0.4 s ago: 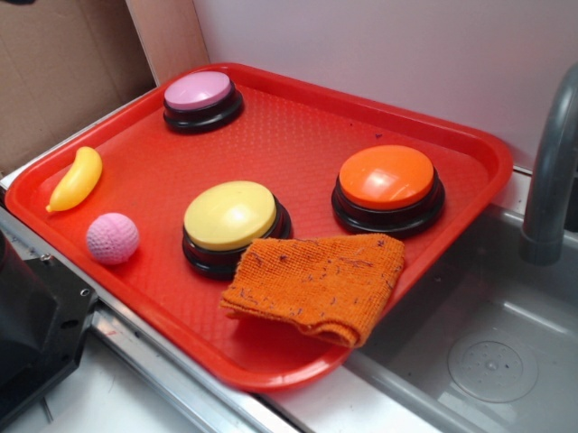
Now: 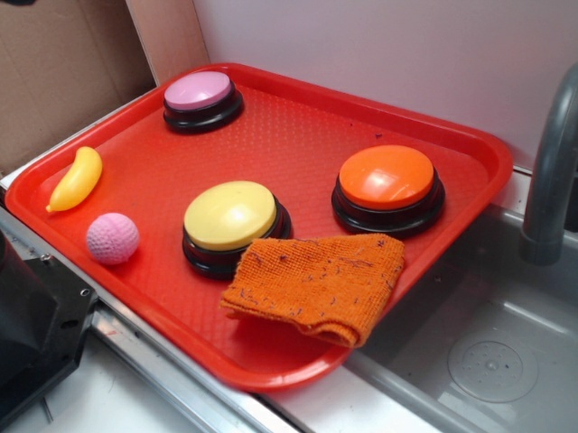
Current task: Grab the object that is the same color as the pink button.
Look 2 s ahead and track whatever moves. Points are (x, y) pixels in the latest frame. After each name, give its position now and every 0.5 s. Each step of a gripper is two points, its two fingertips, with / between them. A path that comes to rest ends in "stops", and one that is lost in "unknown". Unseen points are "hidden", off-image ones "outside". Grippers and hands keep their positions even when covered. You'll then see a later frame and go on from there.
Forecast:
robot's right gripper: outside/(31, 3) (41, 54)/(78, 78) (80, 153)/(111, 186) (78, 214)/(110, 245) (108, 228)/(136, 255)

